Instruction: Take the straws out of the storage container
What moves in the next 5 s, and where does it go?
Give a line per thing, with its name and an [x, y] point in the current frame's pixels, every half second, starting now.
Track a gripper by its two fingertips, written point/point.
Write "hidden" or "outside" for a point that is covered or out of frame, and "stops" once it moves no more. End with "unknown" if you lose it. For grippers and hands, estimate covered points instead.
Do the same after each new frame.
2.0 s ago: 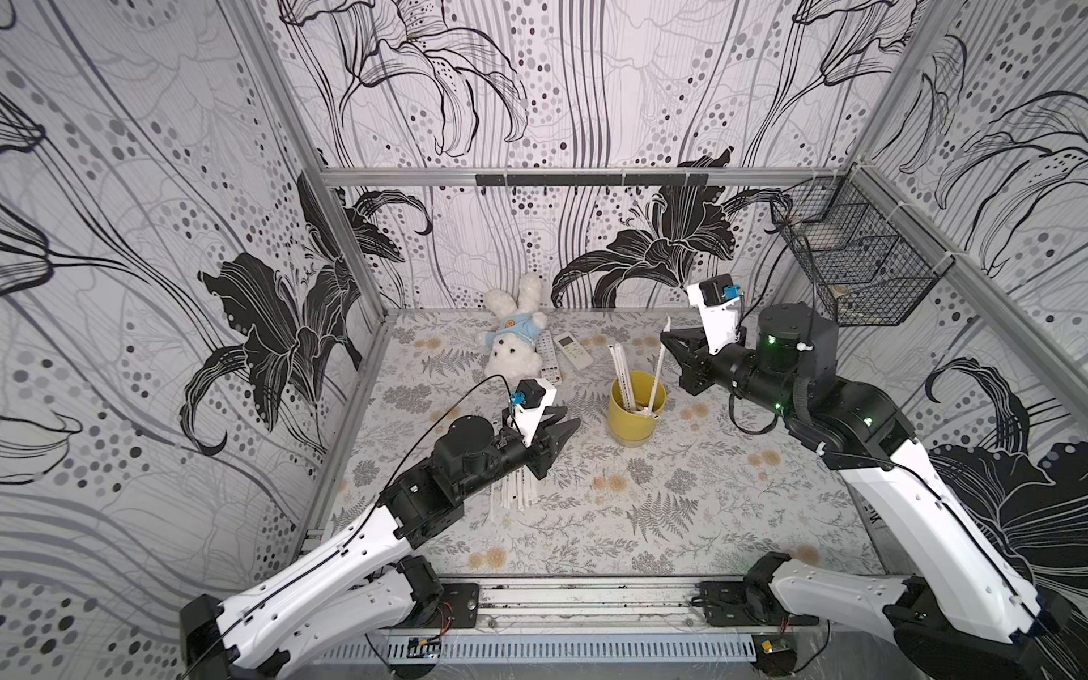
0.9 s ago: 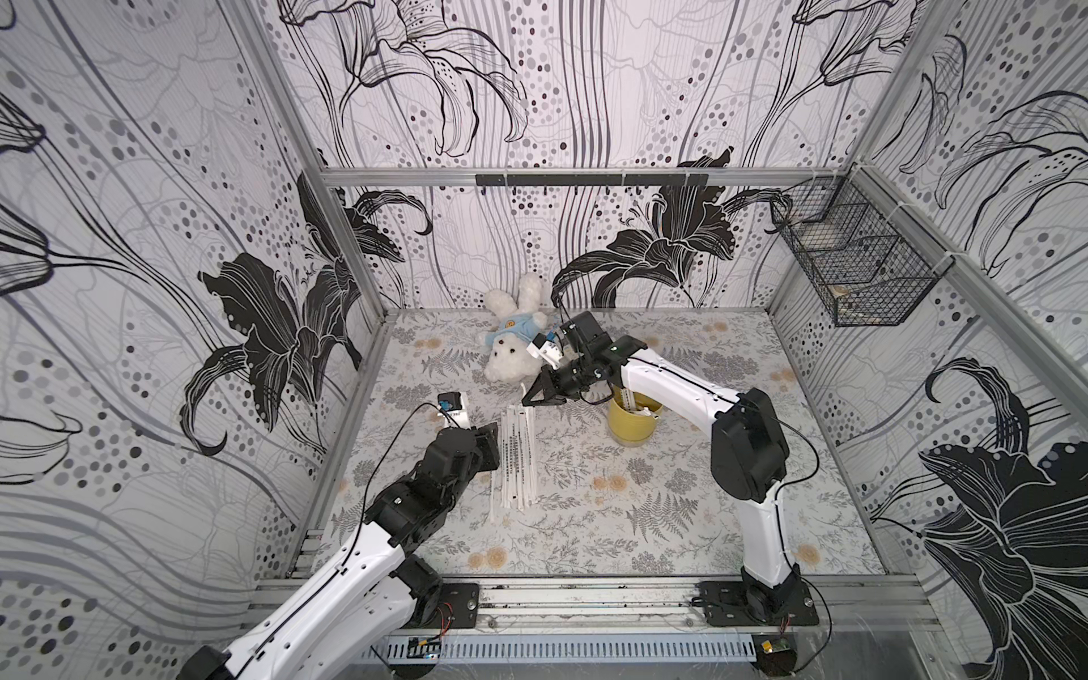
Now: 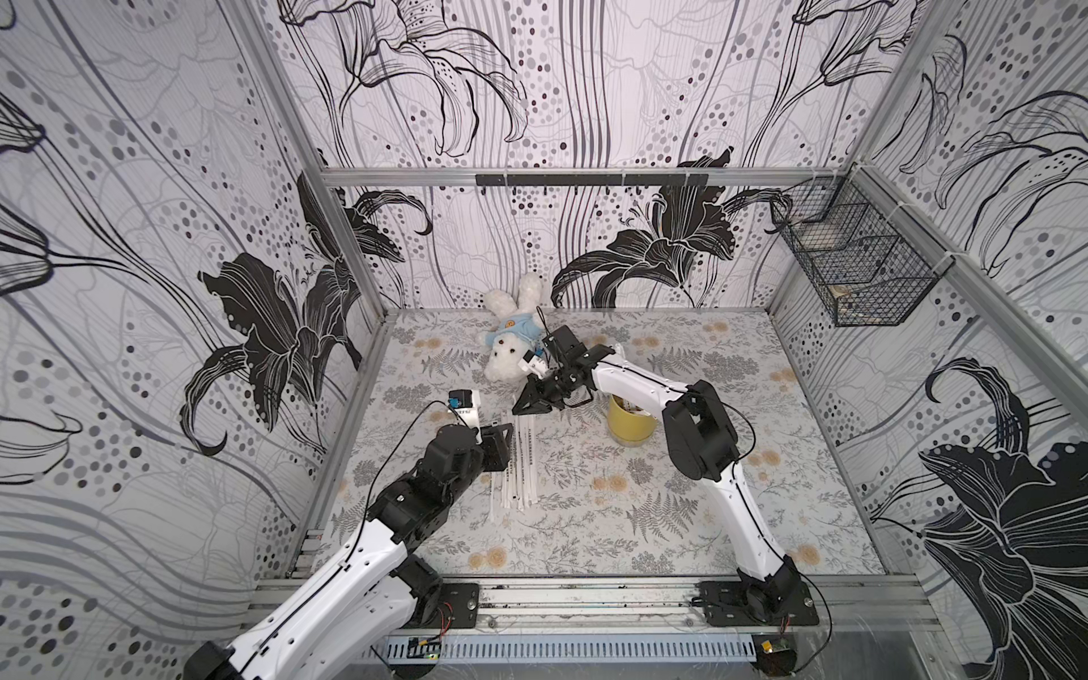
robot's left gripper: [495, 430]/[514, 429] [496, 429]/[514, 429] [500, 430]/[518, 430] [508, 428]/[525, 429] [563, 405]/[580, 416] [612, 395]/[624, 413] [635, 396]/[642, 414] [637, 402]/[642, 417] [642, 410]/[642, 413] [645, 400]/[645, 403] [645, 379]/[647, 382]
robot's right gripper: [513, 409]/[515, 409] [511, 408]/[517, 410] [511, 403]/[521, 405] [516, 373]/[526, 373] [585, 352]/[597, 349] [647, 378]/[662, 373] [659, 394]/[675, 390] [659, 392]/[675, 388] stops

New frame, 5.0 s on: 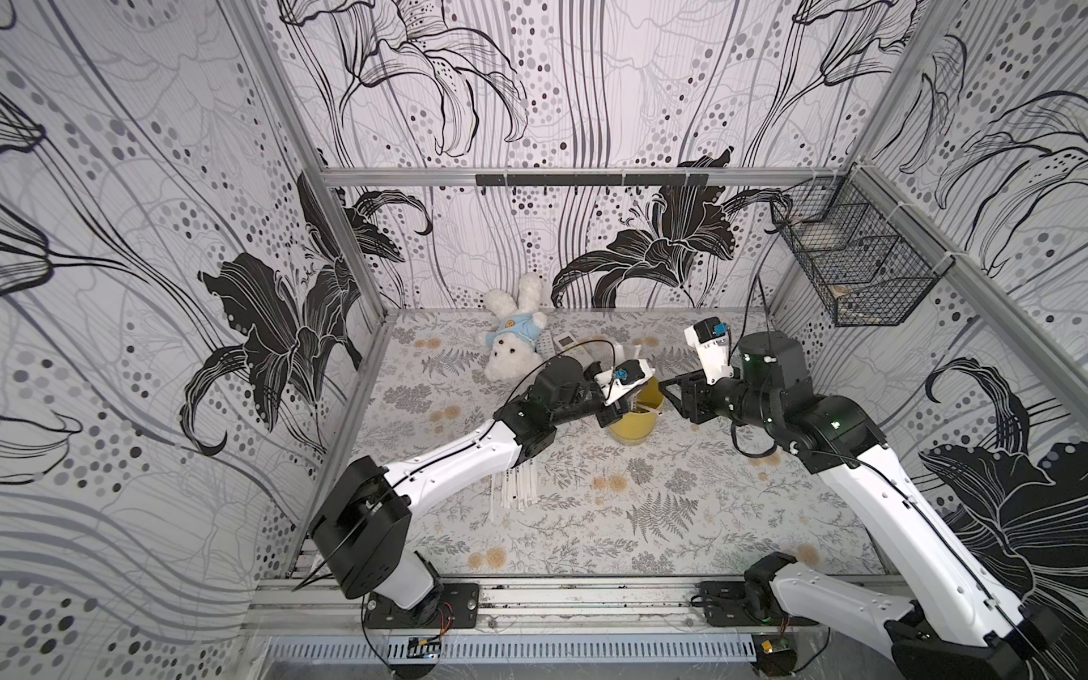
white paper-wrapped straw: [612, 377] [586, 371] [550, 386] [514, 437] [502, 460] [495, 472] stops
robot's left gripper: [645, 382]/[647, 385] [617, 365]/[620, 368] [546, 366]/[549, 367] [517, 406]/[518, 406] [517, 434]/[517, 434] [512, 429]/[516, 429] [506, 425]/[514, 424] [517, 394]/[528, 394] [583, 398]/[595, 407] [616, 394]/[628, 408] [620, 394]/[631, 409]
robot's right gripper: [659, 386]/[675, 380] [641, 399]/[651, 388] [602, 407]/[610, 396] [571, 416]/[581, 410] [557, 433]/[566, 428] [551, 428]/[560, 424] [555, 419]/[565, 414] [573, 389]/[586, 382] [624, 367]/[640, 363] [635, 370]/[650, 368] [632, 376]/[638, 375]

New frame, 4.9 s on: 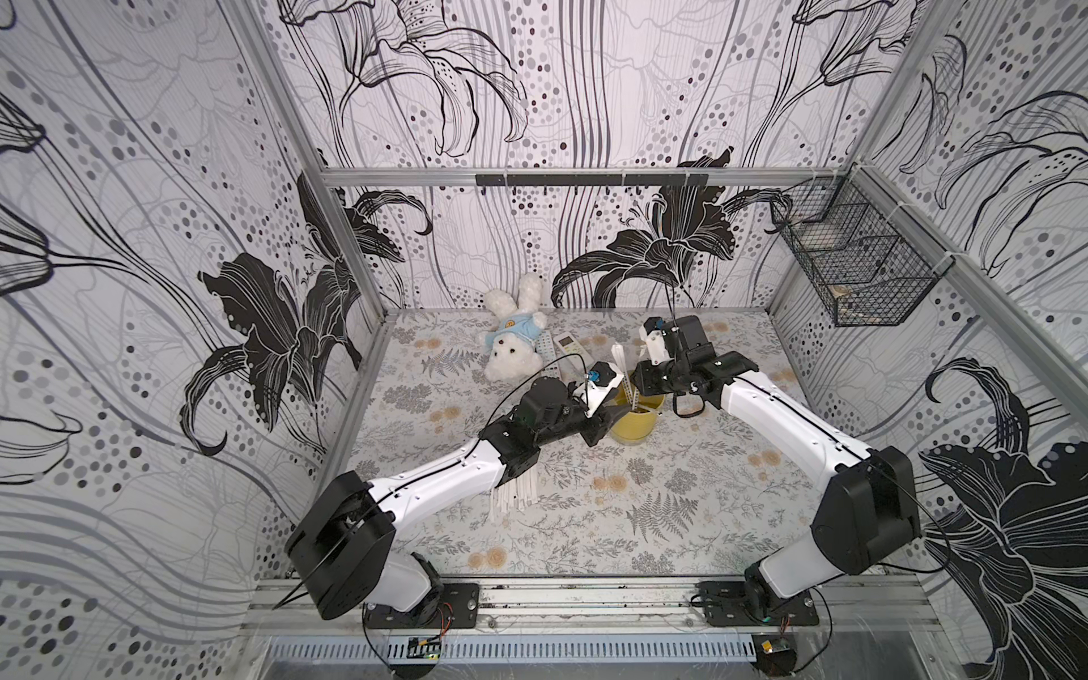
white paper-wrapped straw: [637, 384] [636, 382] [630, 372] [624, 362] [610, 362] [565, 403] [521, 444] [512, 460] stops
robot's left gripper: [620, 394]/[631, 408] [620, 395]/[632, 410] [618, 395]/[629, 411] [598, 394]/[611, 409] [551, 415]/[565, 427] [514, 429]/[531, 440] [497, 426]/[515, 438] [489, 433]/[507, 445] [489, 434]/[506, 447] [489, 431]/[507, 444] [510, 413]/[529, 426]
robot's right gripper: [631, 375]/[640, 374] [636, 374]/[636, 374] [650, 355]/[650, 355] [665, 330]/[666, 330] [603, 349]/[603, 349] [530, 392]/[531, 392] [520, 412]/[520, 412] [518, 423]/[518, 423] [515, 425]/[521, 425] [516, 414]/[522, 414] [550, 365]/[557, 363]

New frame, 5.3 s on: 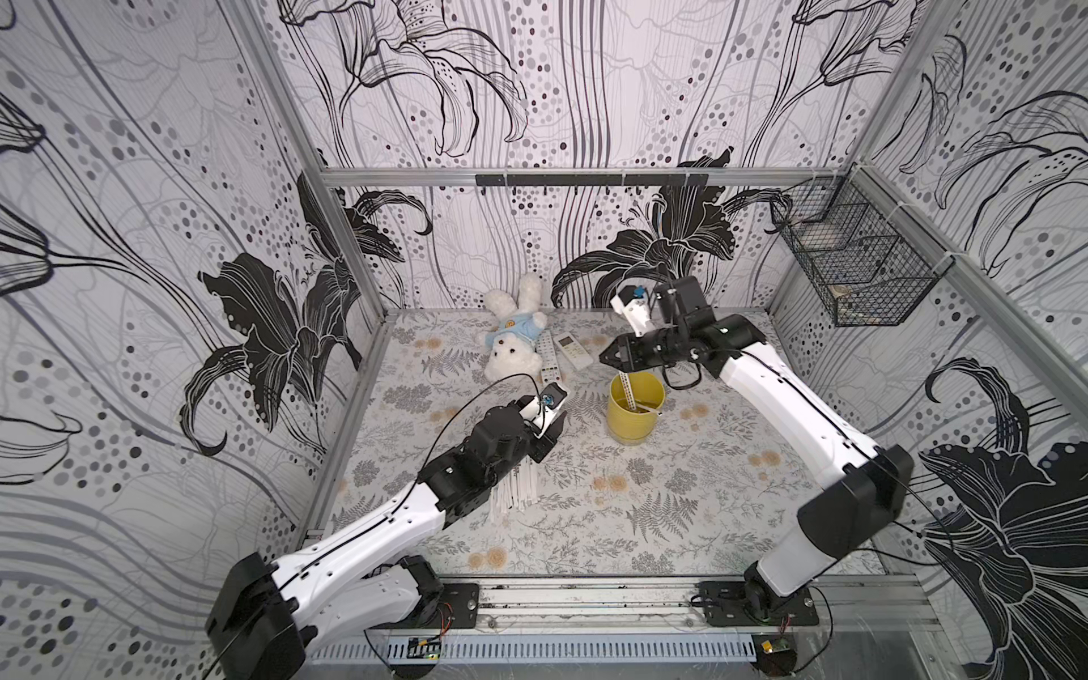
white paper-wrapped straw: [644, 408] [644, 408] [644, 408] [644, 408] [644, 408] [644, 408] [644, 408] [644, 408] [641, 405] [622, 392] [570, 398]
robot's left gripper: [550, 400]/[567, 416] [613, 385]/[625, 407] [641, 394]/[646, 417] [649, 405]/[651, 414] [655, 403]/[656, 410] [656, 406]/[656, 407] [654, 386]/[659, 403] [657, 402]/[659, 416] [662, 401]/[662, 402] [651, 367]/[652, 368] [577, 365]/[578, 366]
robot's right gripper: [600, 357]/[607, 355] [656, 366]/[666, 365] [665, 360]/[676, 359] [665, 358]/[676, 357] [666, 358]/[676, 357] [669, 357]/[679, 356] [670, 359]/[680, 358] [670, 363]/[679, 361] [669, 363]/[679, 361] [664, 353]/[677, 350] [602, 385]/[612, 380]

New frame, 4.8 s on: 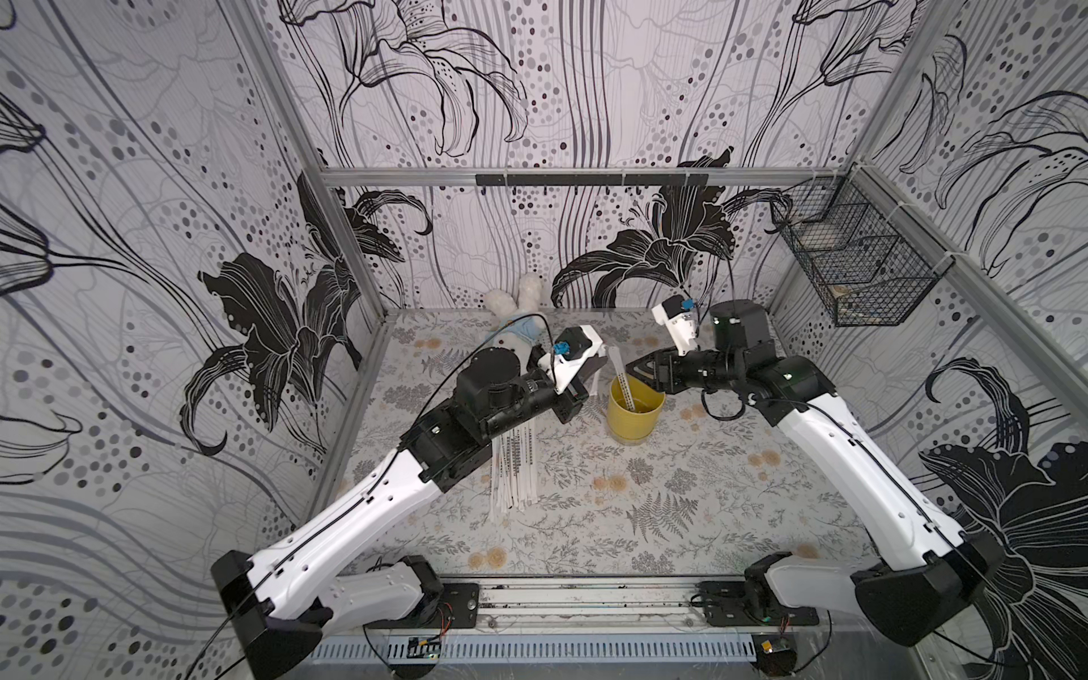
white paper-wrapped straw: [597, 381] [517, 432] [507, 457] [503, 467] stops
white paper-wrapped straw: [624, 382] [624, 382] hidden hidden hidden [624, 382] [624, 382] [624, 382] [624, 378] [615, 363] [580, 371]
robot's left gripper: [605, 360]/[606, 361] [521, 382]/[521, 382] [520, 422]/[520, 422] [514, 423]/[516, 423] [508, 423]/[513, 422] [526, 394]/[535, 396] [581, 391]/[589, 400] [582, 390]/[591, 399] [583, 389]/[592, 399] [576, 375]/[585, 382] [533, 378]/[544, 382]
robot's right gripper: [627, 368]/[638, 364] [591, 392]/[598, 388] [590, 399]/[597, 395] [592, 402]/[599, 398] [594, 400]/[602, 396] [618, 375]/[627, 371] [617, 368]/[627, 365] [617, 369]/[619, 369] [622, 365]/[623, 365] [633, 328]/[634, 328] [574, 352]/[574, 352]

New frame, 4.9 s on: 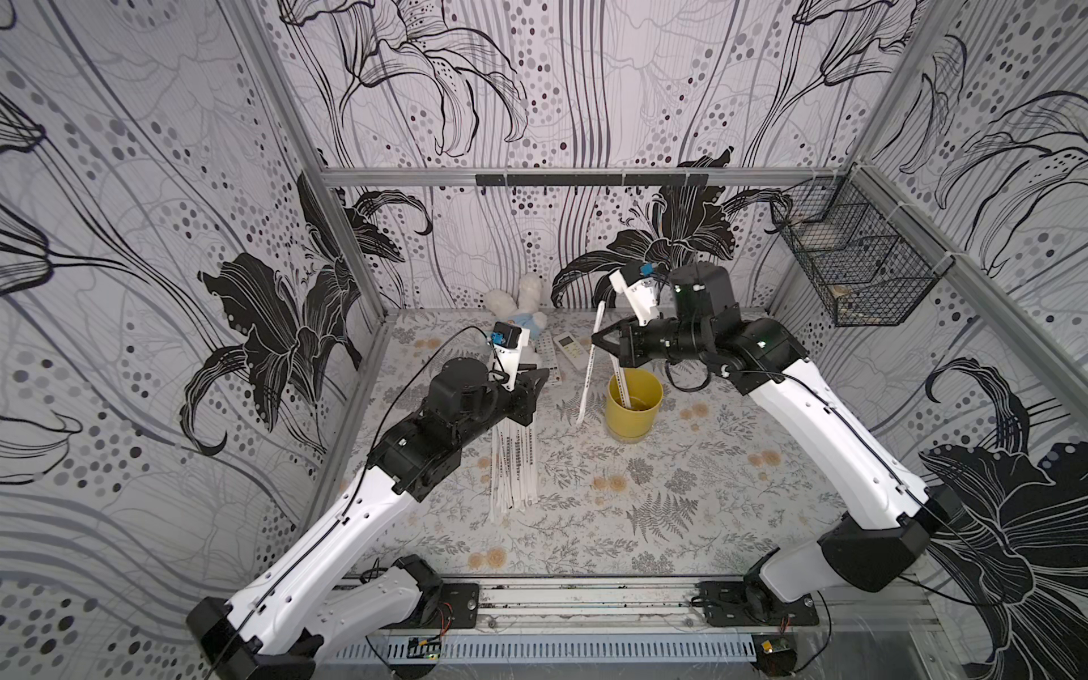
white paper-wrapped straw: [590, 362] [539, 406] [497, 443] [493, 456] stops
robot's left gripper: [539, 370]/[550, 375] [501, 413]/[512, 414] [504, 418]/[514, 418] [502, 420]/[512, 420] [502, 418]/[512, 418] [501, 418]/[508, 418] [570, 392]/[581, 395] [615, 362]/[626, 365] stops
robot's right gripper: [594, 340]/[594, 339] [516, 403]/[517, 403] [508, 417]/[509, 417] [510, 419]/[513, 420] [512, 419]/[516, 420] [522, 400]/[527, 400] [610, 338]/[618, 338] [631, 354]/[640, 353] [636, 350]/[644, 349] stops

